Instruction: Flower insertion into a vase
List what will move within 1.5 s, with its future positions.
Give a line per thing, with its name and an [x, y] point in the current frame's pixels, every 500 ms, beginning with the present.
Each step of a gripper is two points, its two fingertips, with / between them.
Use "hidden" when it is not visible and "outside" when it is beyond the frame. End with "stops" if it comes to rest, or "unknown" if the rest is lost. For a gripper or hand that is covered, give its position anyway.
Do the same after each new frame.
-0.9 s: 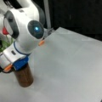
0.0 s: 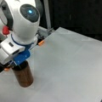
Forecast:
gripper: [11, 61]/[23, 53] [17, 57]/[30, 49] [31, 49]/[42, 40] [45, 44]/[54, 36]

